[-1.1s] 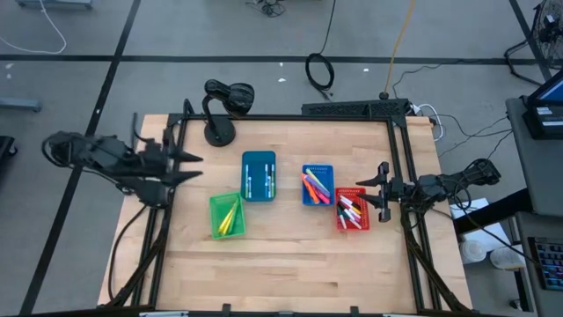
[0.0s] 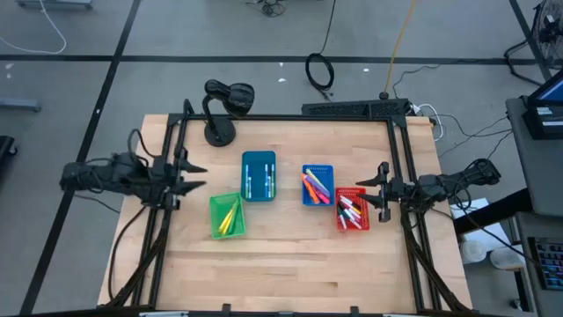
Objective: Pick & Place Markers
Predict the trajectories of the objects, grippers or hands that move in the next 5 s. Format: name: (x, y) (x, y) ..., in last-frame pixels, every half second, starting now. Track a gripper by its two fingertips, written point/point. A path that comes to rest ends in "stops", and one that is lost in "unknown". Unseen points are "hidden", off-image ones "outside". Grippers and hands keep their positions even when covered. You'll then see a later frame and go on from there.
robot's left gripper: (210, 171)/(209, 182) (217, 177)/(216, 188) (216, 180)/(213, 190) (221, 185)/(219, 195) stops

